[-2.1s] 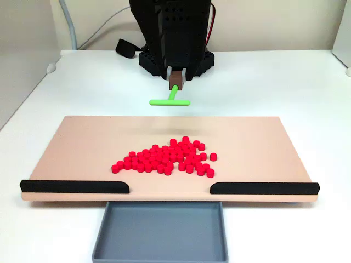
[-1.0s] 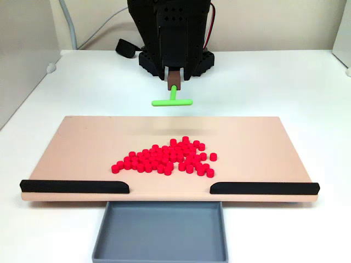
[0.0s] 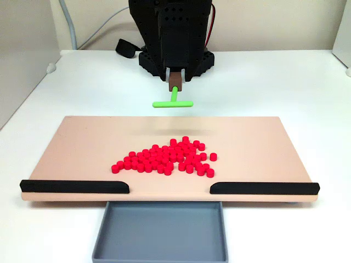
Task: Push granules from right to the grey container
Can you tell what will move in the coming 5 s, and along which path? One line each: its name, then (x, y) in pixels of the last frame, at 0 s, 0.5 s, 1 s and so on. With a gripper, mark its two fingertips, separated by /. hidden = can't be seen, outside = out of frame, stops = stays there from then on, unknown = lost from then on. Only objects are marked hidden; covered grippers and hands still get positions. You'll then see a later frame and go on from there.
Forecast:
green T-shaped pusher with brown handle: (174, 92) (176, 92) (179, 95) (168, 93) (152, 92) (132, 91) (107, 103) (87, 114) (80, 129) (79, 144) (82, 152)
gripper: (168, 78)/(175, 79) (168, 79)/(175, 79) (162, 82)/(170, 82) (145, 83)/(151, 81) (135, 83)/(140, 80) (110, 86)/(114, 83) (80, 98)/(85, 95) (62, 113)/(68, 109) (48, 123)/(54, 119) (52, 142)/(57, 138) (53, 151)/(59, 146)

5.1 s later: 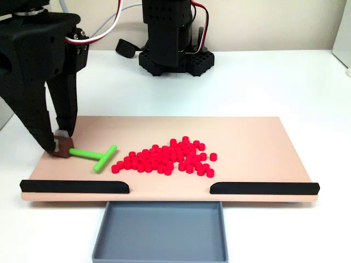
green T-shaped pusher with brown handle: (83, 153) (86, 155) (87, 155) (91, 155) (98, 156) (104, 157) (109, 158) (112, 159) (113, 160) (114, 161) (116, 162)
pile of red granules: (168, 158) (168, 158) (168, 158) (168, 158) (169, 159) (171, 159) (173, 159) (174, 159) stops
gripper: (54, 151)/(59, 146) (59, 155)/(64, 150) (59, 155)/(64, 150) (63, 155)/(68, 150) (70, 156)/(75, 151) (74, 157)/(79, 152) (80, 158)/(84, 153) (83, 159)/(87, 153) (85, 159)/(89, 154) (84, 159)/(89, 154) (88, 160)/(93, 155)

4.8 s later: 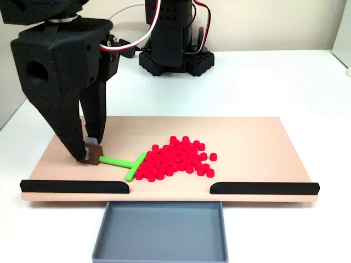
green T-shaped pusher with brown handle: (114, 161) (119, 163) (121, 164) (125, 165) (128, 167) (132, 168) (133, 165) (109, 135) (158, 100) (172, 96) (181, 94)
gripper: (84, 159)/(89, 154) (91, 161)/(96, 155) (91, 161)/(97, 155) (95, 161)/(101, 156) (98, 162)/(104, 157) (102, 162)/(109, 157) (103, 162)/(109, 157) (80, 132)/(88, 128) (141, 86)/(151, 86) (167, 78)/(175, 79) (174, 79)/(182, 79)

